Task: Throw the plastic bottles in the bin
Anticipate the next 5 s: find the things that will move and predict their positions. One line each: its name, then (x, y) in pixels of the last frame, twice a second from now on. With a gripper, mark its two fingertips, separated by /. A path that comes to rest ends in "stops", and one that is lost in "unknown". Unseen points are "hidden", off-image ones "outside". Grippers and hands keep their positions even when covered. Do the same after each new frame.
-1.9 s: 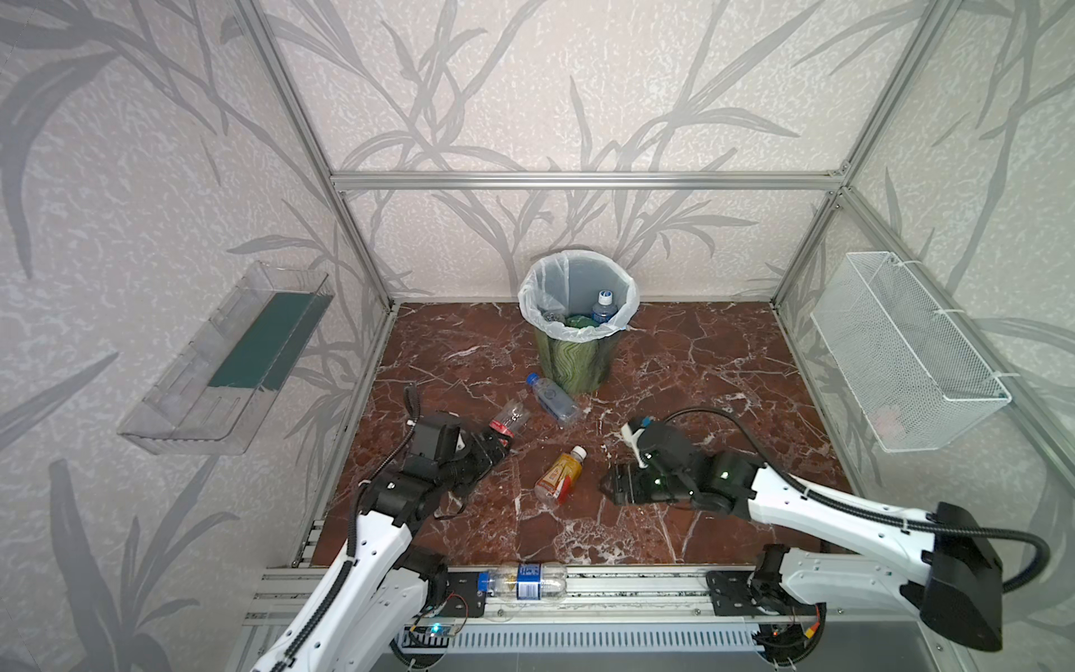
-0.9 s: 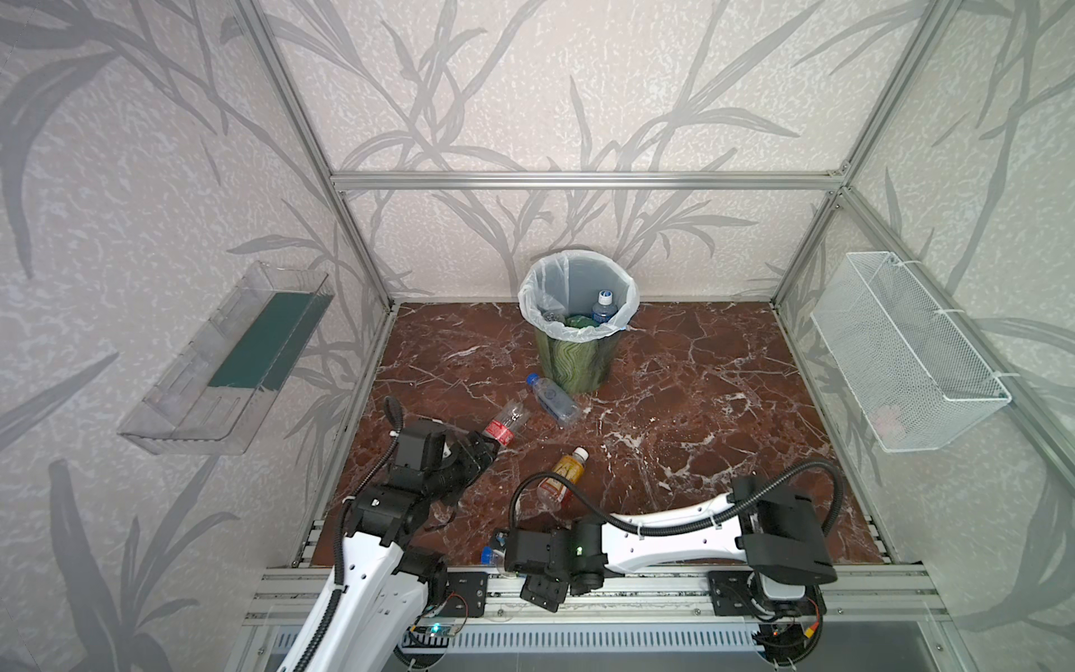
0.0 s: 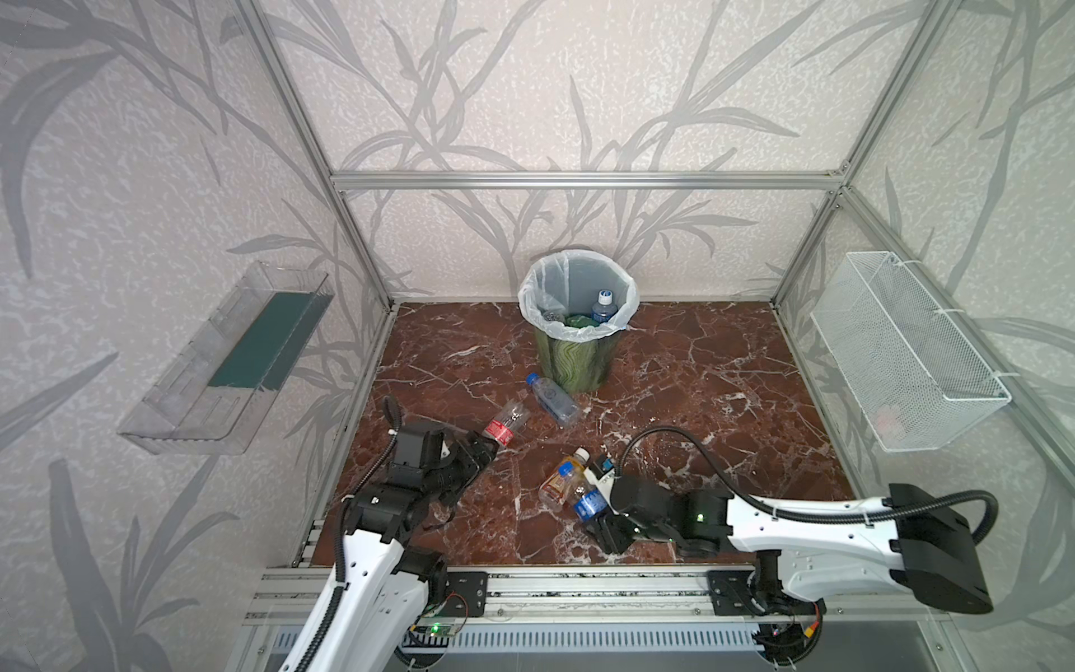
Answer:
blue-label water bottle: (590, 504) (605, 352) (600, 267) (589, 314) (598, 312) stops
left gripper: (482, 433)/(497, 452) (482, 427)/(497, 446) (479, 419)/(495, 437) (488, 435)/(504, 453) (515, 444)/(529, 464) (530, 454)/(547, 474) (544, 464)/(565, 484) (550, 472)/(573, 493) (533, 489)/(557, 507) (525, 497)/(550, 514) (524, 481)/(547, 498)
right gripper: (586, 522)/(606, 506) (594, 379)/(603, 358) (601, 310)/(602, 286) (645, 421)/(645, 397) (645, 464)/(652, 442) stops

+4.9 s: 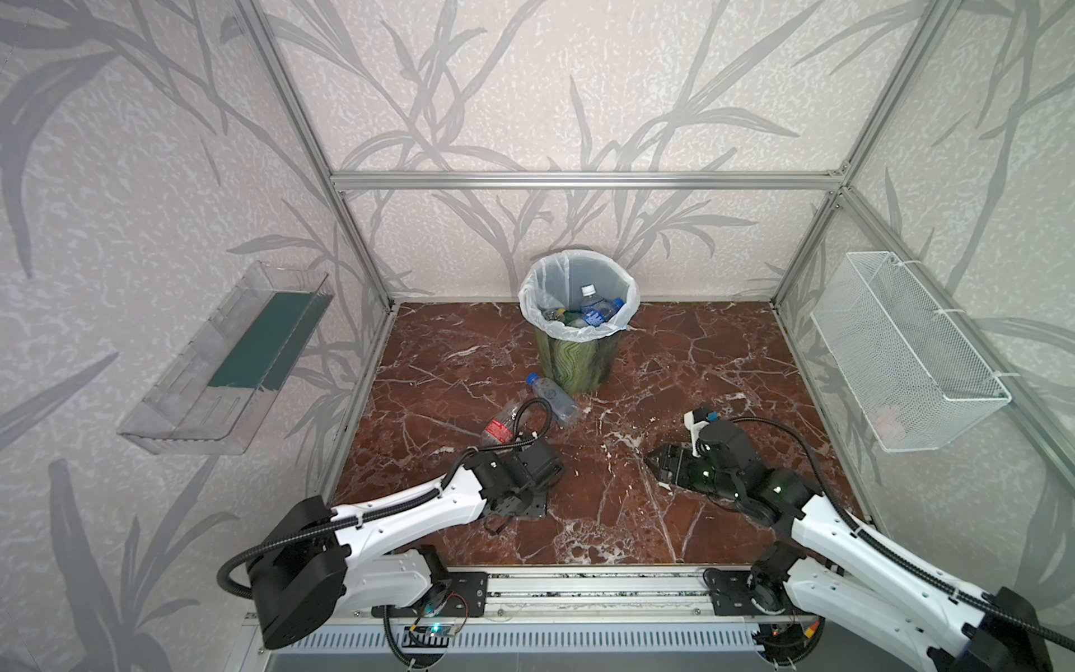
orange drink bottle: hidden hidden (570, 276) (574, 294) (562, 299) stops
red-label cola bottle: (502, 428) (502, 428) (502, 428) (502, 428) (502, 428) (502, 428) (502, 428) (502, 428) (506, 428) (530, 446) (588, 490)
left gripper: (522, 497)/(546, 514) (537, 375)/(558, 394) (556, 284)/(569, 307) (509, 342)/(519, 375) (485, 396)/(495, 427) (471, 415)/(482, 447) (457, 425)/(467, 459) (450, 435)/(460, 468) (447, 439)/(458, 473) (450, 440)/(460, 473) (465, 436)/(474, 465)
right gripper: (647, 467)/(655, 447) (648, 466)/(656, 445) (650, 463)/(658, 441) (649, 462)/(658, 441) (636, 468)/(643, 446) (580, 463)/(587, 442) (516, 450)/(522, 428) (489, 438)/(503, 417) (486, 435)/(505, 419) (511, 453)/(536, 443) (574, 499)/(600, 492)

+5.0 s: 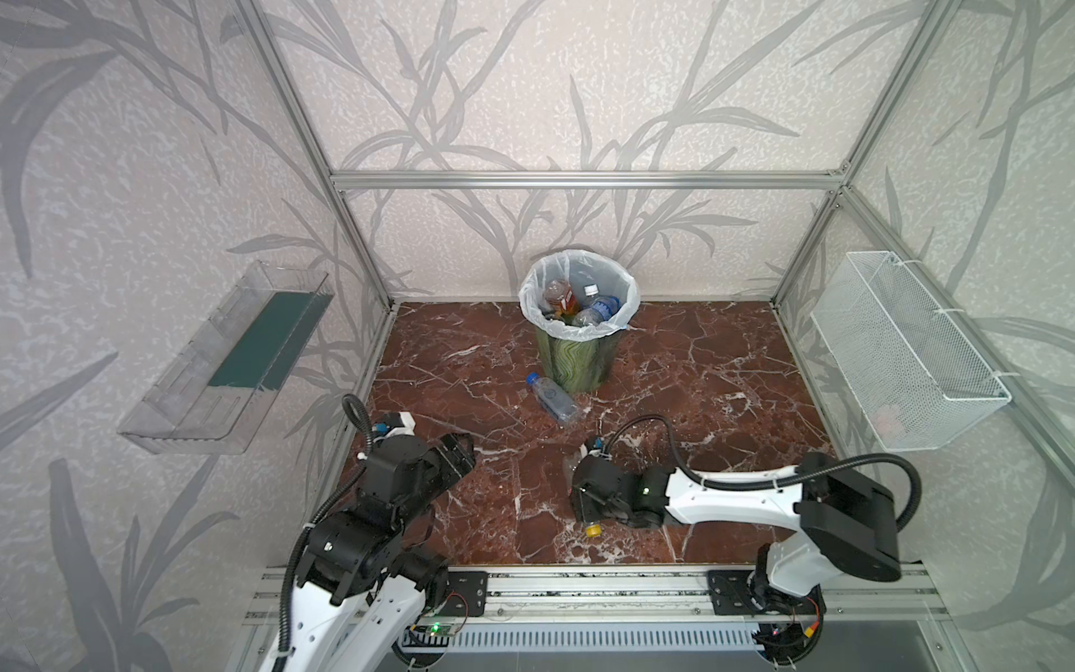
red-label cola bottle: (593, 494) (618, 433) (598, 346) (584, 293) stops
clear bottle with blue cap: (554, 400) (554, 400) (554, 400) (554, 400) (554, 400) (554, 400) (554, 400) (554, 400) hidden (539, 407) (535, 411)
left gripper: (467, 435)/(475, 464) (483, 426)/(491, 453) (486, 420)/(494, 447) (492, 414)/(502, 440) (509, 409)/(521, 432) (537, 402)/(545, 424) (559, 389)/(560, 414) (569, 394)/(558, 420) (566, 409)/(546, 431) (555, 416)/(533, 431) (549, 412)/(525, 419)
right gripper: (580, 502)/(605, 496) (605, 452)/(624, 436) (621, 388)/(630, 364) (641, 388)/(645, 361) (661, 456)/(667, 434) (663, 466)/(671, 446) stops

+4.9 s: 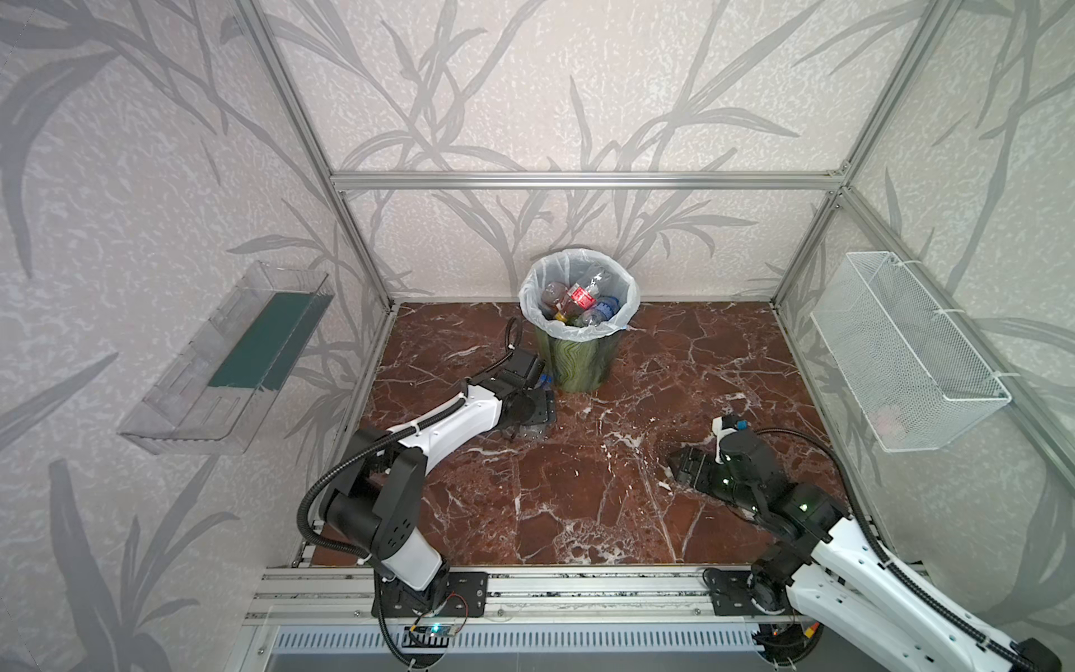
clear bottle with blue cap: (536, 410) (532, 417) (527, 423) (513, 472) (509, 479) (507, 477) (509, 461) (528, 338) (561, 253) (564, 276) (558, 289)
left gripper: (549, 412)/(526, 418) (545, 418)/(521, 424) (541, 425)/(516, 430) (527, 479)/(502, 483) (524, 493)/(498, 495) (522, 496)/(496, 496) (522, 482)/(498, 483) (548, 359)/(524, 360) (540, 296)/(538, 316) (502, 344)/(513, 380) (474, 376)/(486, 405)
right gripper: (670, 469)/(679, 447) (671, 470)/(679, 449) (672, 472)/(680, 450) (672, 472)/(680, 450) (670, 472)/(678, 450) (669, 472)/(677, 450) (669, 472)/(677, 450) (671, 469)/(679, 446) (676, 465)/(684, 442) (675, 465)/(683, 442) (686, 448)/(692, 425)

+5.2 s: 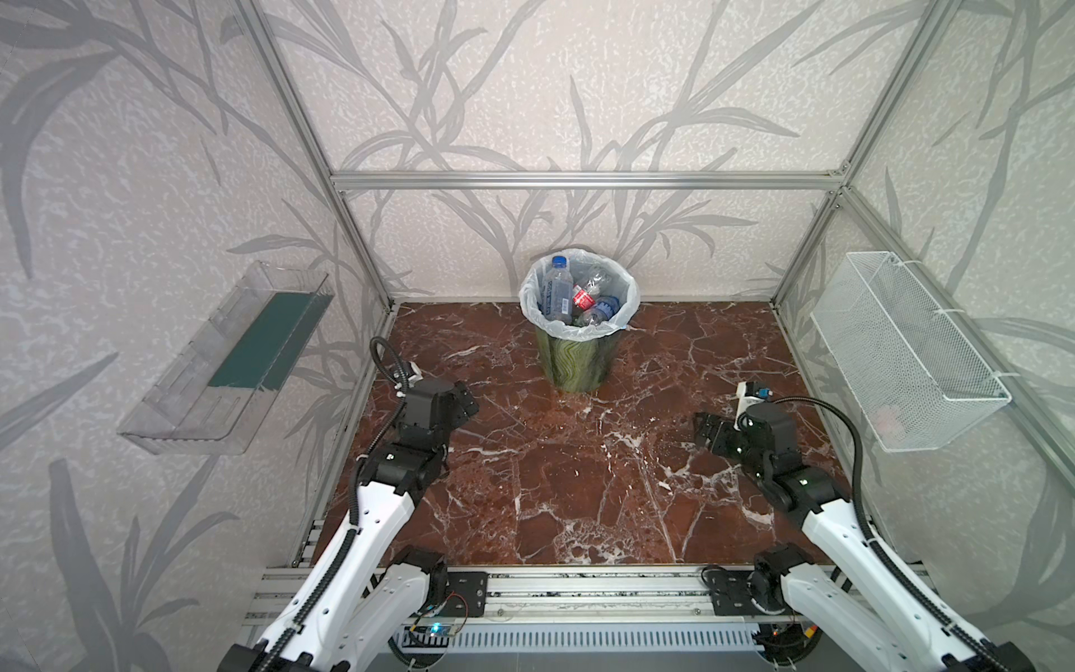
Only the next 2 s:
left gripper: (464, 386)/(477, 410) (440, 397)/(460, 410) (440, 401)/(463, 404) (445, 392)/(469, 395) (447, 393)/(470, 396)
right gripper: (694, 437)/(699, 413) (699, 428)/(705, 406) (696, 420)/(700, 398) (690, 414)/(693, 390) (687, 415)/(690, 391)

